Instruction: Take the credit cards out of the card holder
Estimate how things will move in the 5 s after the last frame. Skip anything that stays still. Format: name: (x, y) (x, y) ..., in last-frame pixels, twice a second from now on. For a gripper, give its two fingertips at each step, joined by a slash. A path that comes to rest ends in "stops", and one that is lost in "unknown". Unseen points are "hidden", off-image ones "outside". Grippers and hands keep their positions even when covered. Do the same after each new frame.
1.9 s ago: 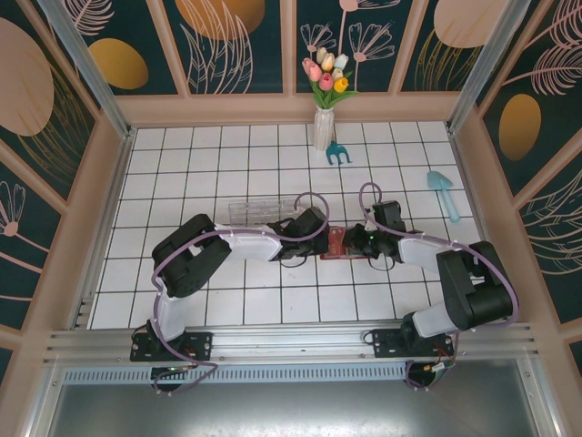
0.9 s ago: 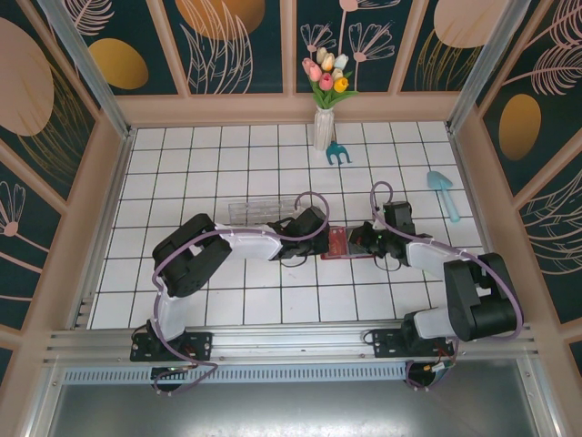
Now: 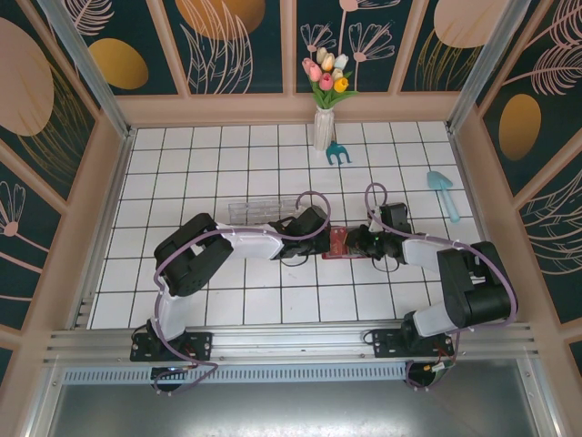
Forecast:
red credit card: (338, 241) (338, 241) (339, 241) (342, 240) (354, 237) (361, 228) (337, 224) (305, 222) (285, 225) (282, 234) (283, 237)
robot's left gripper: (325, 243)/(326, 243) (325, 243)/(326, 243) (325, 243)/(326, 243) (325, 243)/(326, 243) (325, 243)/(326, 243) (317, 231)/(335, 229) (260, 196)/(290, 188) (208, 209)/(239, 198) (205, 215)/(235, 205) stops
robot's right gripper: (345, 242)/(347, 243) (347, 241)/(351, 243) (345, 241)/(347, 242) (350, 242)/(351, 242) (363, 236)/(363, 237) (371, 229)/(371, 229) (337, 209)/(338, 209) (298, 208)/(298, 207) (294, 225)/(294, 225) (286, 234)/(286, 234) (288, 233)/(288, 233)

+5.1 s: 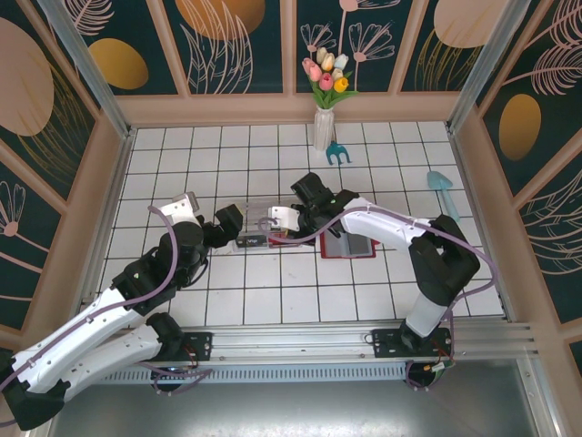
robot's left gripper: (203, 217)/(233, 207) (203, 217)/(233, 207) (203, 217)/(234, 208) (205, 218)/(235, 208) (211, 218)/(241, 209) (264, 226)/(283, 222) (324, 233)/(324, 233) (325, 243)/(326, 243) stops
robot's right gripper: (288, 233)/(288, 233) (287, 236)/(287, 235) (286, 234)/(286, 233) (286, 234)/(287, 229) (295, 207)/(299, 201) (341, 214)/(343, 214) (367, 236)/(375, 241) (362, 241)/(369, 245) (363, 241)/(371, 245) (358, 244)/(366, 247) (350, 242)/(357, 245)

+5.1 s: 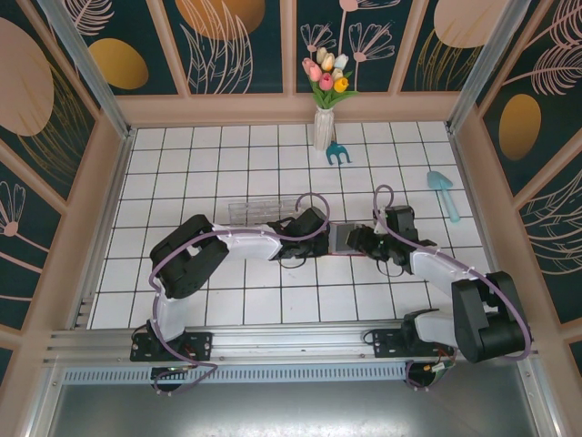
robot's left gripper: (323, 247)/(324, 247) (323, 247)/(324, 246) (318, 228)/(318, 228) (316, 240)/(317, 240) stops
robot's right gripper: (348, 240)/(355, 243) (339, 232)/(345, 237) (332, 230)/(338, 234) (336, 233)/(340, 236) (336, 236)/(338, 237) (335, 236)/(337, 237) stops

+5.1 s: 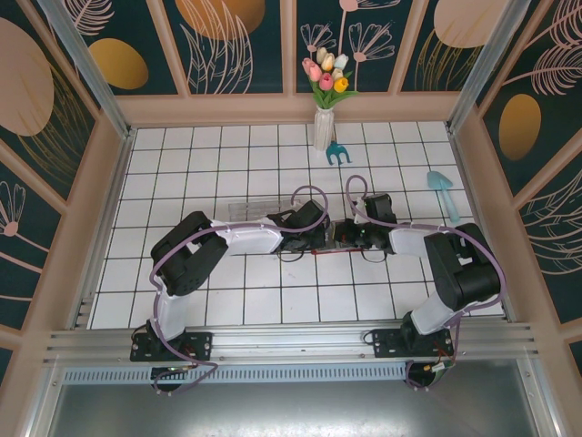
black credit card: (326, 236) (333, 233) (335, 234) (336, 235) (337, 235) (338, 235) (338, 235) (341, 234) (353, 228) (353, 211) (324, 203)
robot's left gripper: (317, 240)/(317, 240) (316, 240)/(317, 240) (318, 240)/(319, 240) (326, 235)/(327, 234) (323, 239)/(324, 239) (323, 239)/(324, 239) (323, 239)/(324, 239) (323, 239)/(323, 239) (323, 239)/(323, 239) (315, 211)/(326, 209) (298, 210)/(305, 209)
robot's right gripper: (334, 235)/(334, 235) (341, 231)/(342, 231) (346, 234)/(346, 234) (345, 236)/(345, 236) (347, 236)/(348, 236) (349, 233)/(351, 234) (344, 235)/(348, 237) (343, 235)/(343, 235) (361, 230)/(361, 230) (363, 213)/(363, 213) (334, 204)/(334, 204)

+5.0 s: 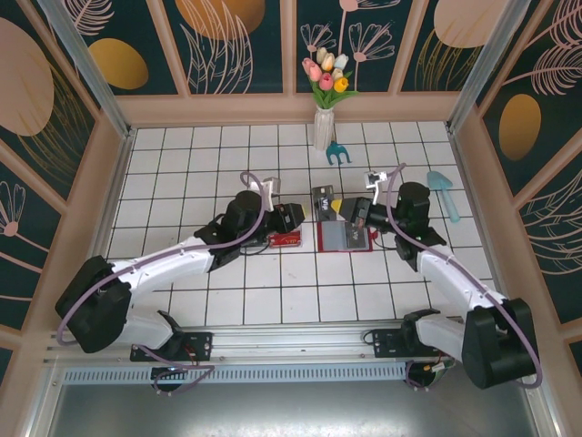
black credit card: (324, 203) (316, 200) (314, 199) (314, 199) (295, 200) (264, 223) hidden hidden hidden hidden hidden
robot's left gripper: (298, 210)/(305, 209) (302, 203)/(307, 202) (301, 203)/(305, 202) (305, 205)/(305, 205) (297, 205)/(297, 205) (247, 226)/(248, 225) (248, 240)/(248, 239) (245, 250)/(246, 250) (247, 241)/(247, 240) (234, 219)/(234, 218) (248, 223)/(248, 223)
robot's right gripper: (333, 203)/(333, 203) (323, 199)/(323, 199) (323, 197)/(323, 197) (323, 198)/(323, 198) (322, 198)/(328, 198) (328, 191)/(346, 194) (338, 184)/(359, 186) (346, 189)/(366, 190) (345, 192)/(366, 193) (323, 207)/(342, 205) (324, 204)/(345, 202)

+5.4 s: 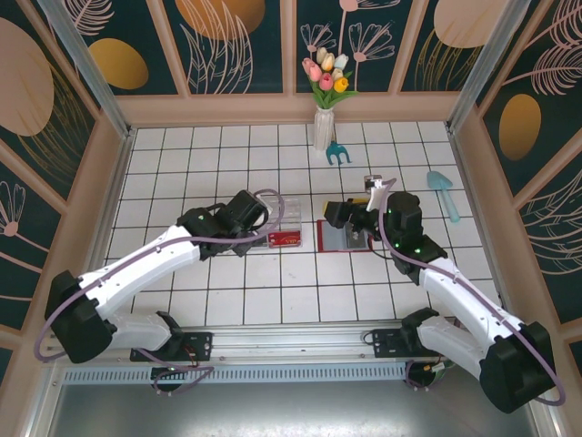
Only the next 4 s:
robot's left gripper: (242, 229)/(243, 229) (237, 245)/(237, 245) (247, 242)/(247, 242) (248, 244)/(248, 245) (245, 243)/(245, 244) (250, 238)/(250, 239) (248, 239)/(248, 240) (248, 236)/(249, 242) (249, 224)/(252, 236)

